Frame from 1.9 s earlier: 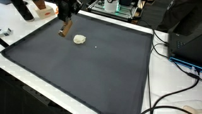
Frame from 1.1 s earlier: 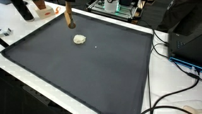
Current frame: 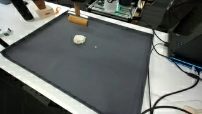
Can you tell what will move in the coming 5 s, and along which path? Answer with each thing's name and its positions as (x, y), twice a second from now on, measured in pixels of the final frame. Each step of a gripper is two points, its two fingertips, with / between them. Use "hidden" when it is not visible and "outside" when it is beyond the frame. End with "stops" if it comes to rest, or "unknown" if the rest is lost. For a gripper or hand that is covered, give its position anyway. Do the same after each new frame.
wooden dough roller: (78, 16) (77, 17) (77, 18) (75, 24) (75, 29) (76, 31) (77, 34) (78, 36) (79, 38) (79, 37) (76, 34)
gripper: (73, 2)/outside (75, 4)/(76, 0) (74, 4)/(75, 1) (74, 11)/(74, 7) (75, 18)/(73, 14) (76, 22)/(73, 18) (77, 23)/(73, 20) (78, 25)/(74, 22) (81, 28)/(76, 25) (79, 27)/(75, 24) (76, 24)/(73, 20)

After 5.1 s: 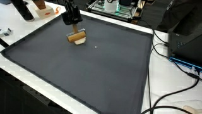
wooden dough roller: (76, 34) (74, 30) (69, 21) (65, 11) (65, 9) (64, 10) (63, 11) (61, 12) (56, 11) (54, 13) (54, 15)
gripper: (76, 24)/(72, 20) (73, 21)/(70, 17) (67, 10)/(67, 6) outside outside outside (60, 3)/(68, 1) (56, 5)/(64, 3) (53, 5)/(61, 4) (53, 8)/(60, 5) (55, 12)/(62, 8)

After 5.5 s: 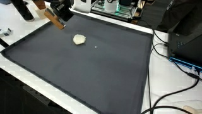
wooden dough roller: (56, 18) (55, 23) (57, 25) (61, 26) (65, 24) (66, 24) (67, 24) (75, 27) (81, 30) (87, 33) (92, 36)
gripper: (57, 15)/(62, 10) (58, 21)/(62, 15) (60, 21)/(62, 14) (64, 22)/(65, 15) (67, 20)/(68, 13) (68, 21)/(69, 14) (68, 22)/(69, 14) (73, 22)/(74, 16) (79, 22)/(80, 15) (80, 23)/(83, 17) (82, 27)/(87, 22)

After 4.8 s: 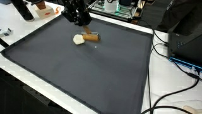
wooden dough roller: (90, 35) (94, 38) (96, 39) (97, 37) (94, 34) (92, 33) (90, 33) (91, 32) (93, 30) (89, 30) (83, 31)
gripper: (81, 26)/(85, 21) (84, 29)/(89, 23) (84, 30)/(90, 24) (86, 28)/(91, 23) (84, 25)/(89, 20) (82, 23)/(87, 18) (81, 23)/(86, 18) (80, 23)/(86, 17) (83, 20)/(88, 15) (79, 19)/(84, 14) (74, 19)/(80, 14)

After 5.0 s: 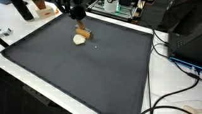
wooden dough roller: (83, 31) (82, 30) (79, 25) (78, 17) (79, 11) (78, 12) (75, 20) (75, 27) (74, 33) (75, 35) (75, 37)
gripper: (74, 19)/(80, 14) (72, 18)/(79, 13) (71, 11)/(76, 7) outside outside outside (67, 6)/(71, 2) (65, 14)/(72, 11) (62, 19)/(71, 17) (64, 23)/(72, 21) (64, 24)/(73, 23)

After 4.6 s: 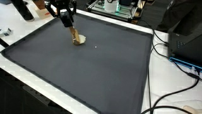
wooden dough roller: (75, 36) (75, 37) (77, 37) (79, 37) (80, 37) (83, 37) (83, 37) (84, 36) stops
gripper: (64, 23)/(72, 22) (65, 25)/(73, 23) (67, 26)/(75, 24) (68, 26)/(76, 24) (69, 27)/(77, 24) (72, 26)/(79, 24) (73, 26)/(80, 23) (73, 26)/(81, 23) (74, 26)/(81, 23) (75, 26)/(82, 23) (74, 24)/(81, 21)

